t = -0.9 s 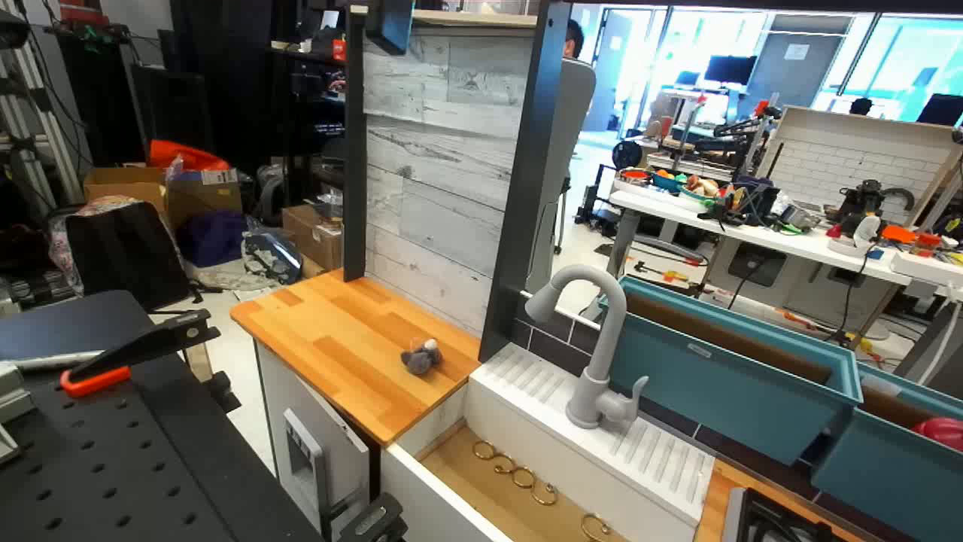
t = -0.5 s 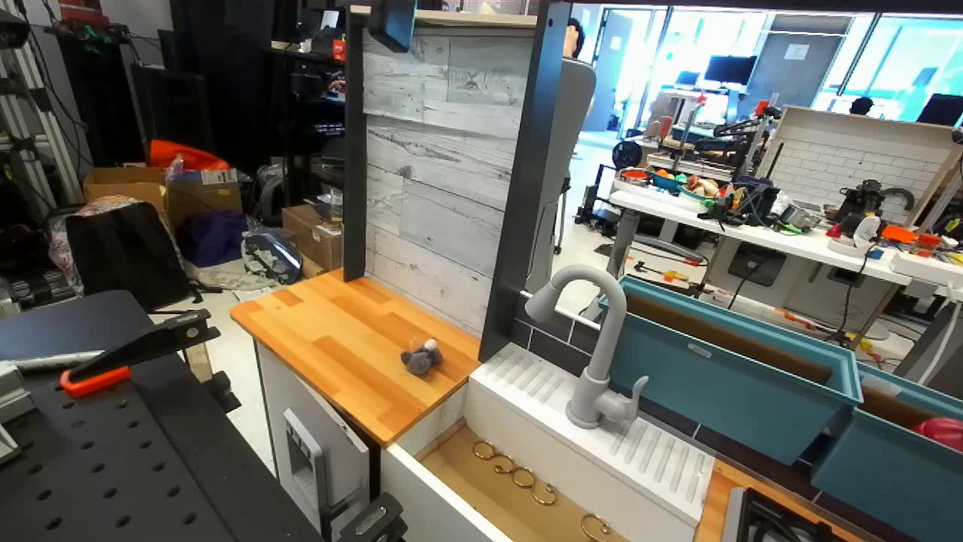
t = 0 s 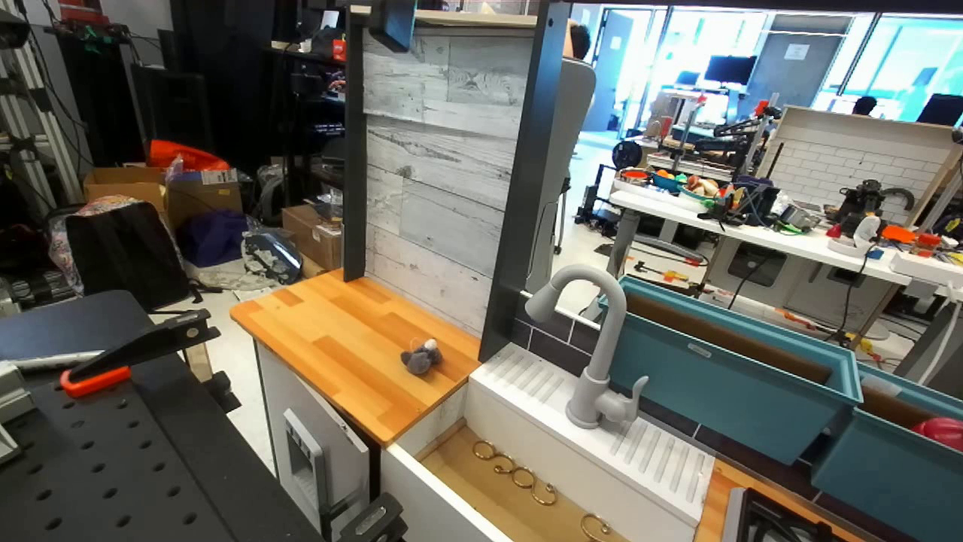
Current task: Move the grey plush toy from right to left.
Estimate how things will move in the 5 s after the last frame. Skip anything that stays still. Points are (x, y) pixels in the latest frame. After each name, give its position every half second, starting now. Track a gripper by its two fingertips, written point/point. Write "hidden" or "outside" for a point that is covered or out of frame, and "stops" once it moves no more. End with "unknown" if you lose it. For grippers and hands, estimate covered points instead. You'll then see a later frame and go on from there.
grey plush toy: (421, 358) (421, 358) (421, 358) (421, 358) (421, 358) (421, 358) (421, 358) (414, 351) (385, 324) (370, 323) (358, 326)
black robot gripper: outside (310, 104)/(420, 111) (359, 208)/(437, 215) (402, 268)/(466, 277) (407, 296)/(464, 307) (403, 317)/(454, 331) (399, 339)/(444, 355) (409, 345)/(424, 350) (378, 318)/(390, 323) (362, 317)/(379, 322) (349, 320)/(371, 326)

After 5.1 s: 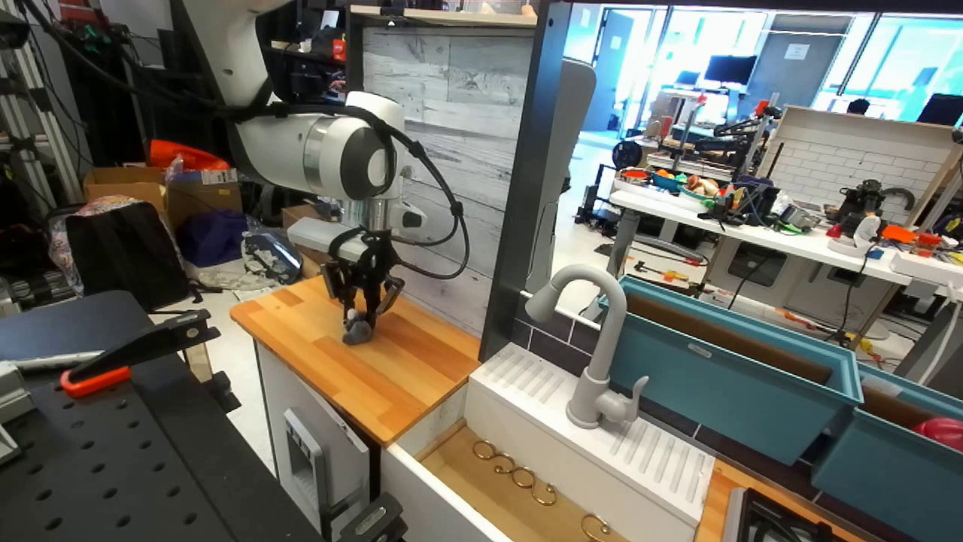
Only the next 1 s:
black robot gripper: (348, 321)/(370, 327) (318, 315)/(369, 327) (312, 290)/(365, 302)

